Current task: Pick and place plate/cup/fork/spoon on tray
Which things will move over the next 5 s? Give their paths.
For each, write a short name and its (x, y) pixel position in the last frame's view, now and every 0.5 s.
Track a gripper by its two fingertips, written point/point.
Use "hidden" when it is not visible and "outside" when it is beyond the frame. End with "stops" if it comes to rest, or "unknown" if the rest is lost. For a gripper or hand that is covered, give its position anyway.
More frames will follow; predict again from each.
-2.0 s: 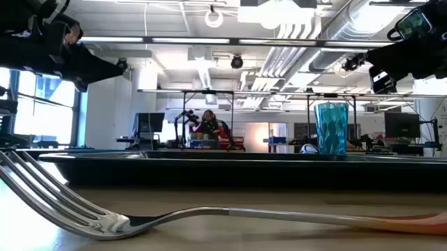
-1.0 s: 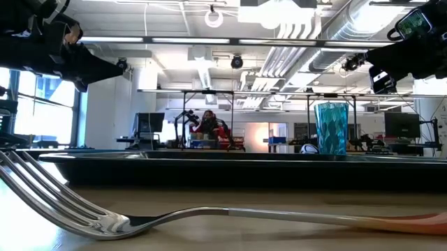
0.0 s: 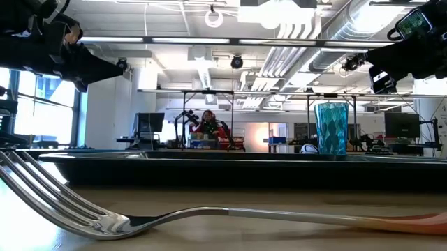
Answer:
robot's left gripper: (123, 72)/(123, 72) (123, 72)/(123, 72) (123, 71)/(123, 71) (125, 54)/(125, 53) (125, 60)/(125, 59) (124, 68)/(124, 68) (128, 74)/(130, 72) (121, 82)/(127, 81) (119, 106)/(126, 104) (124, 125)/(134, 124) (116, 139)/(126, 140)
robot's right gripper: (367, 58)/(367, 58) (368, 58)/(368, 58) (367, 58)/(367, 58) (361, 59)/(361, 59) (349, 61)/(349, 61) (343, 79)/(343, 79) (341, 102)/(341, 102) (342, 102)/(342, 102) (333, 91)/(337, 96) (332, 99)/(339, 108) (331, 103)/(338, 112)

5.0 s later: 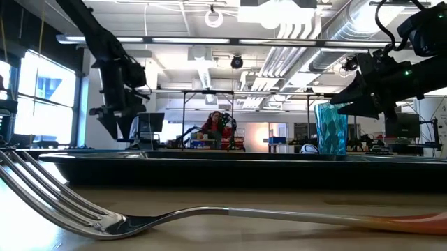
blue plate: (91, 153) (114, 134) (105, 153) (109, 145) (114, 137) (116, 147) (114, 151) (120, 150) (129, 148) (131, 148) (132, 153)
robot's left gripper: (116, 139)/(126, 140) (109, 155)/(118, 156) (112, 145)/(121, 146) (110, 147)/(119, 149) (109, 156)/(119, 157) (108, 153)/(118, 154) (114, 152)/(123, 150) (115, 154)/(119, 153) (117, 153)/(117, 153) (119, 150)/(119, 150) (134, 143)/(134, 143)

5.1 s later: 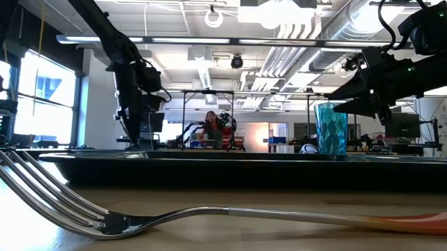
blue plate: (133, 154) (133, 154) (133, 154) (133, 154) (133, 154) (156, 144) (185, 132) (214, 120) (234, 139) (247, 142) (250, 149)
robot's left gripper: (134, 143)/(134, 143) (118, 140)/(120, 141) (126, 121)/(126, 123) (118, 134)/(115, 141) (114, 149)/(110, 159) (115, 157)/(113, 159) (146, 127)/(145, 127) (176, 110)/(176, 110) (199, 141)/(198, 142) (211, 135)/(207, 142) (207, 101)/(208, 109)
robot's right gripper: (329, 99)/(334, 110) (329, 98)/(333, 110) (330, 103)/(335, 114) (332, 108)/(337, 118) (332, 108)/(337, 118) (332, 108)/(337, 118) (332, 108)/(337, 119) (332, 108)/(337, 119) (328, 96)/(333, 109) (327, 85)/(330, 99) (331, 76)/(333, 90)

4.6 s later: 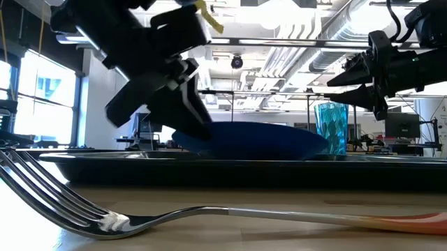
blue plate: (250, 142) (250, 151) (249, 158) stops
metal spoon: hidden hidden hidden hidden hidden hidden (50, 135) (147, 97) (147, 144) (145, 155) (145, 156)
robot's left gripper: (215, 129)/(211, 138) (203, 94)/(204, 101) (119, 87)/(125, 86) outside outside outside (17, 118)/(17, 118) (159, 94)/(160, 93) (153, 144)/(154, 144) (143, 153)/(150, 153) (204, 53)/(208, 47)
robot's right gripper: (328, 84)/(330, 98) (332, 72)/(333, 87) (337, 68)/(337, 84) (341, 54)/(338, 73) (341, 55)/(339, 73) (341, 56)/(339, 75) (340, 56)/(339, 75) (339, 59)/(339, 77) (339, 65)/(339, 83) (339, 66)/(339, 83) (335, 75)/(334, 91)

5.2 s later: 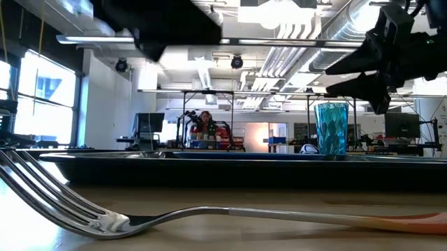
metal fork with orange handle: (222, 209) (222, 209) (222, 209) (219, 210) (222, 213) (173, 151) (128, 99) (147, 120) (158, 126) (162, 138) (169, 152)
robot's left gripper: (224, 43)/(224, 37) (241, 76)/(233, 71) (262, 129)/(249, 120) (239, 219)/(223, 244) (204, 250)/outside (165, 126)/(163, 126) (115, 77)/(112, 77) (143, 109)/(141, 110) (165, 118)/(163, 119) (158, 147)/(155, 148) (173, 159)/(169, 159)
robot's right gripper: (326, 72)/(326, 89) (298, 75)/(302, 88) (293, 74)/(297, 87) (294, 75)/(298, 88) (294, 75)/(298, 88) (296, 79)/(300, 91) (295, 78)/(299, 90) (295, 82)/(300, 91) (285, 86)/(291, 90) (289, 94)/(294, 97) (291, 97)/(296, 99)

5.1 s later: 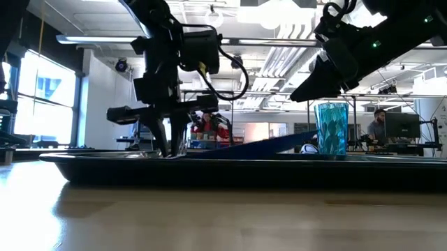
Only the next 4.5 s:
blue plate: (247, 149) (247, 158) (241, 158) stops
metal fork with orange handle: (172, 155) (160, 157) hidden hidden hidden hidden hidden hidden hidden hidden
robot's left gripper: (173, 160)/(168, 161) (174, 154)/(170, 154) (167, 152)/(163, 153) (177, 131)/(174, 132) (229, 97)/(229, 96) (248, 73)/(251, 71) (280, 90)/(289, 85) (299, 85)/(309, 77) (306, 93)/(317, 88) (310, 90)/(320, 85)
robot's right gripper: (291, 98)/(296, 100) (293, 100)/(298, 103) (293, 101)/(299, 104) (293, 97)/(301, 100) (313, 77)/(323, 82) (339, 69)/(351, 73) (346, 76)/(359, 80) (356, 83)/(369, 87) (360, 83)/(374, 86) (354, 81)/(367, 85)

